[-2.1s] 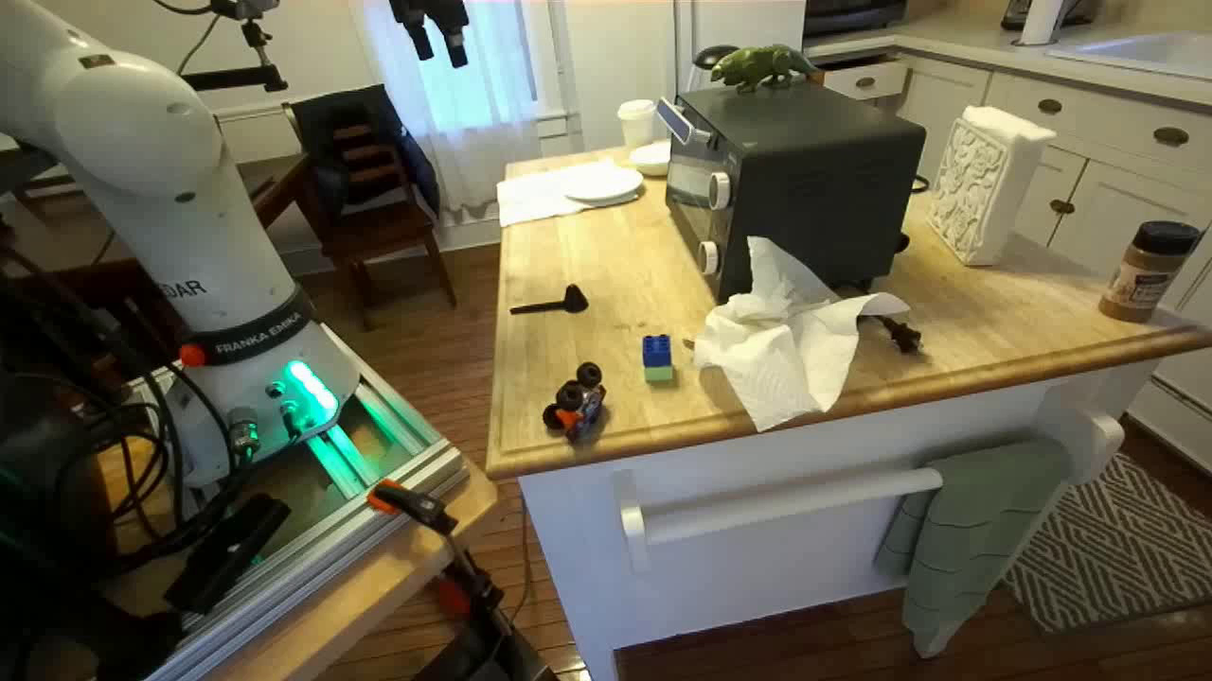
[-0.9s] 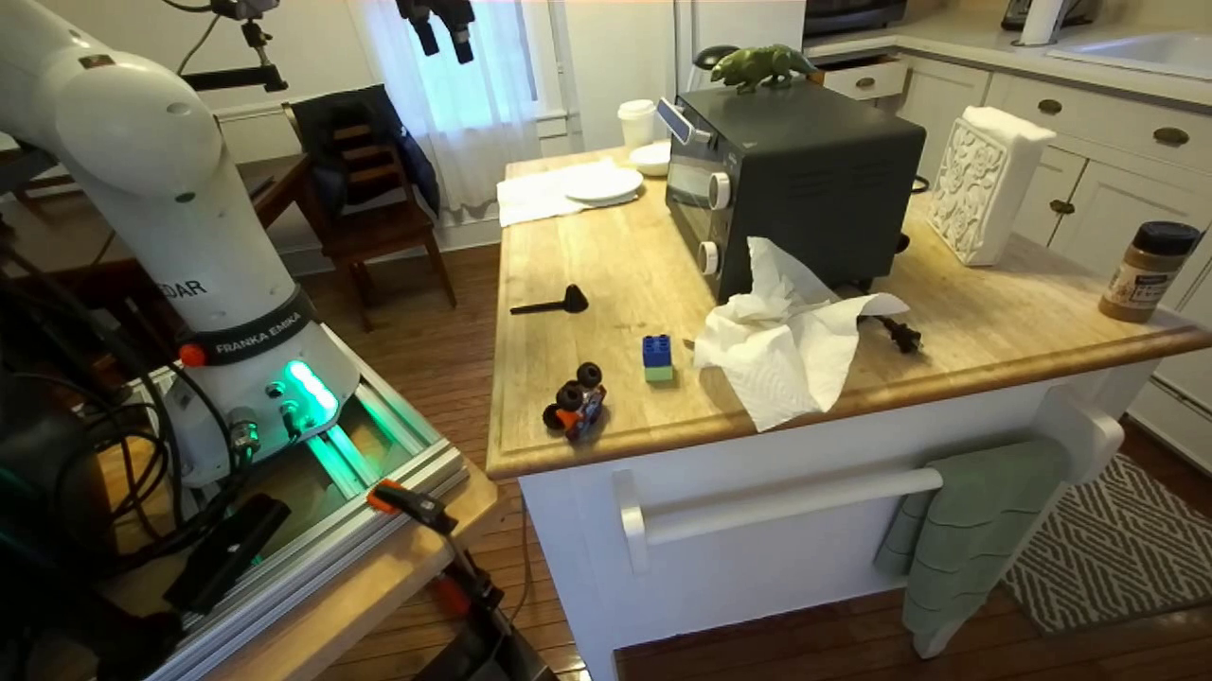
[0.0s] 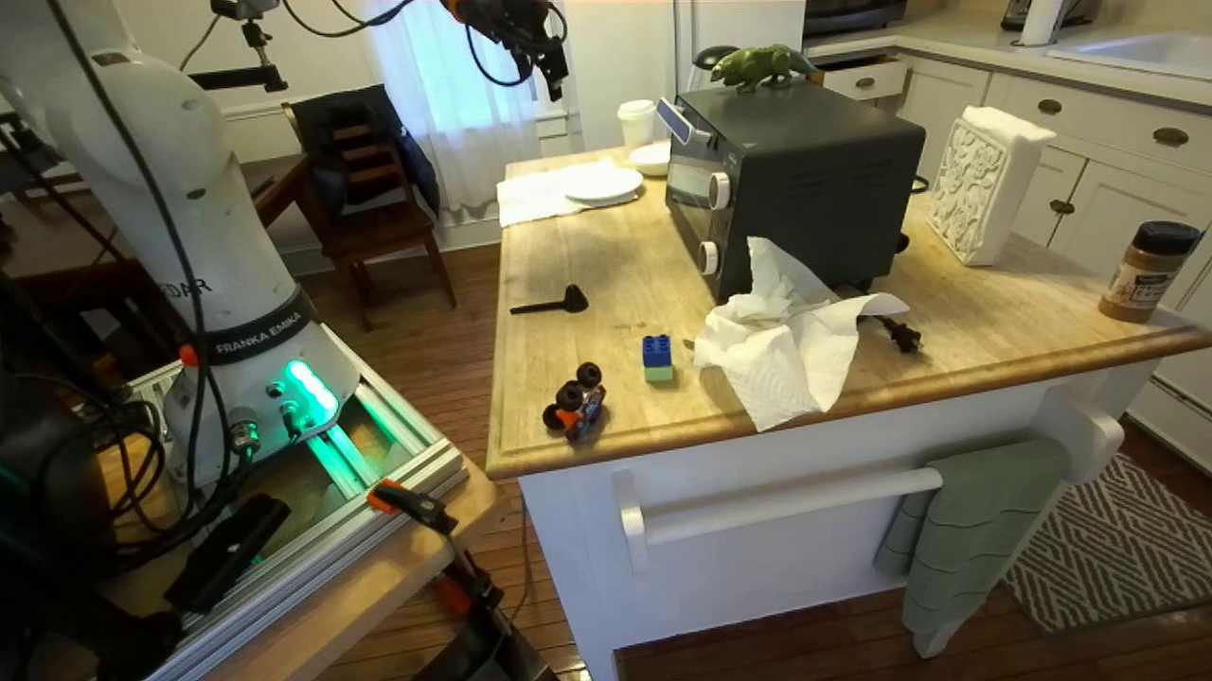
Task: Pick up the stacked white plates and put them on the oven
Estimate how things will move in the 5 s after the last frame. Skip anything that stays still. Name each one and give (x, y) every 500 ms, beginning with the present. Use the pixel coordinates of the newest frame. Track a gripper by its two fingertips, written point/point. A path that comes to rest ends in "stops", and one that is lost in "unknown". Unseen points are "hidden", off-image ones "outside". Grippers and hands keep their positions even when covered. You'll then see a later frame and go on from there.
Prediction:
gripper: (556, 97)/(528, 78) (575, 157)/(552, 131) (586, 172)/(563, 146) (588, 171)/(564, 146) (609, 184)/(582, 156) (608, 197)/(585, 165) (610, 201)/(590, 167) (612, 202)/(596, 165) (612, 201)/(600, 168) (613, 192)/(607, 171) (608, 183)/(607, 180)

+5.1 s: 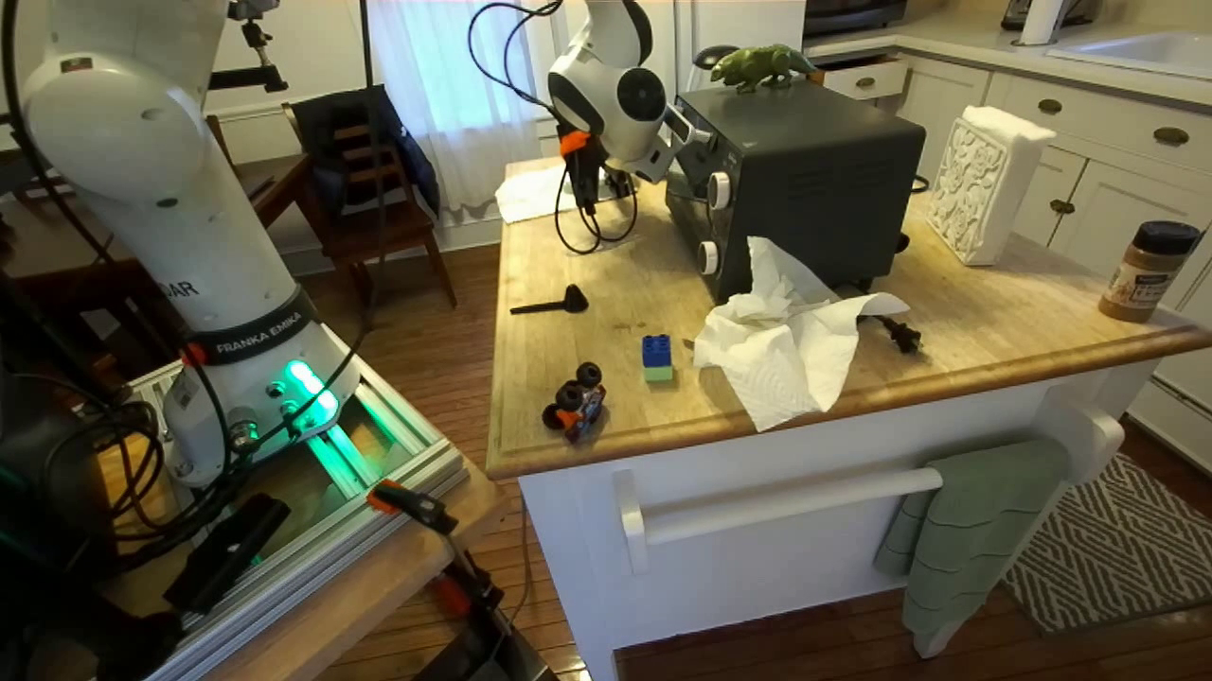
stacked white plates: (600, 180) (600, 178) (594, 178) (574, 175) (561, 163) (552, 147) (550, 139) (556, 134) (583, 117) (619, 79) (663, 52)
gripper: (608, 184)/(607, 180) (602, 182)/(601, 178) (593, 179)/(592, 176) (567, 186)/(566, 182) (556, 182)/(556, 178) (548, 161)/(547, 156) (550, 148)/(550, 143) (550, 153)/(549, 148) (571, 139)/(572, 133) (599, 111)/(601, 105) (627, 84)/(629, 78)

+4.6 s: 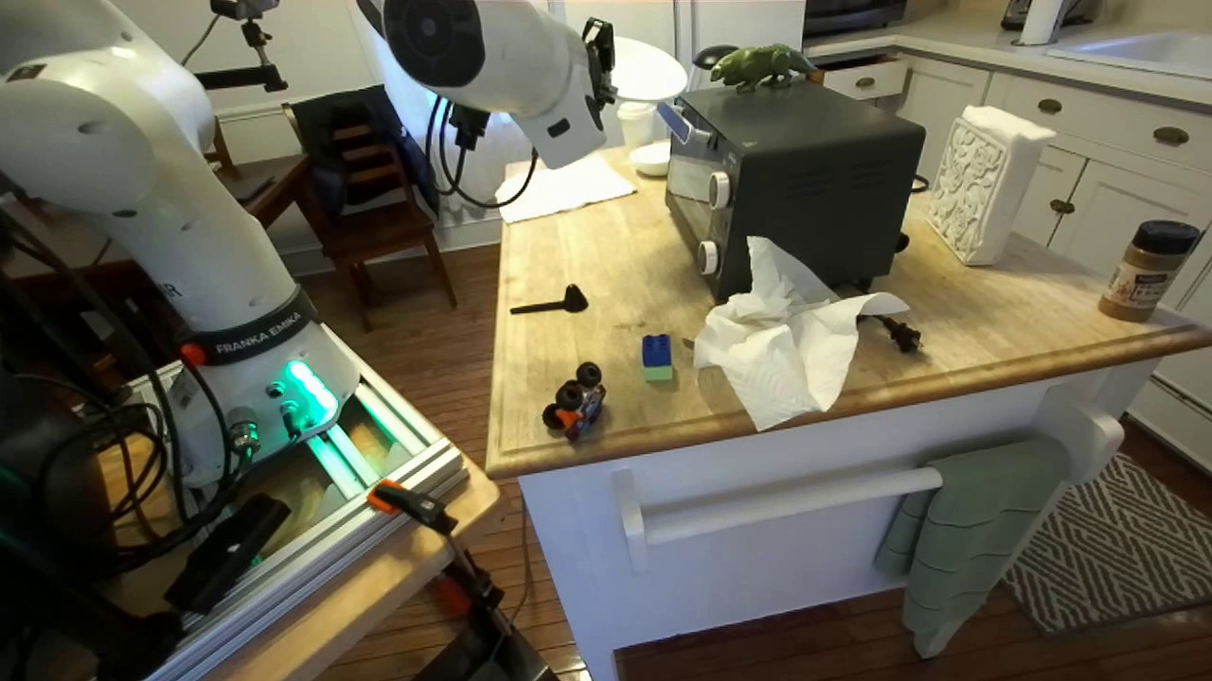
stacked white plates: (629, 70) (670, 48) (695, 38) (713, 40) (730, 42) (746, 45) (763, 47) (785, 61) (803, 83) (815, 93) (817, 96)
gripper: (605, 103)/(607, 97) (633, 85)/(636, 78) (651, 63)/(654, 55) (671, 27)/(673, 19) (695, 58)/(698, 51) (697, 61)/(700, 54) (716, 61)/(719, 54) (740, 72)/(743, 66) (759, 100)/(762, 93) (774, 102)/(778, 95) (766, 115)/(786, 79)

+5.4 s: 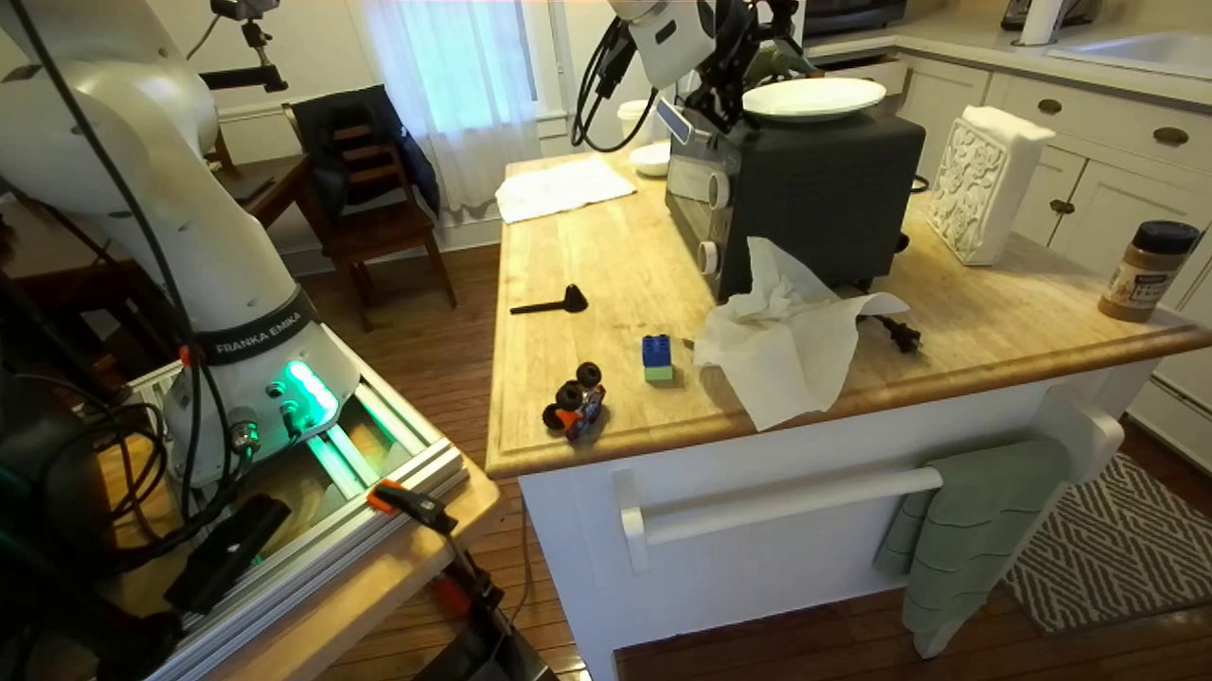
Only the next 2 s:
gripper: (754, 126)/(792, 61) (741, 121)/(780, 45) (681, 109)/(700, 36) (625, 106)/(619, 49) (595, 106)/(577, 59)

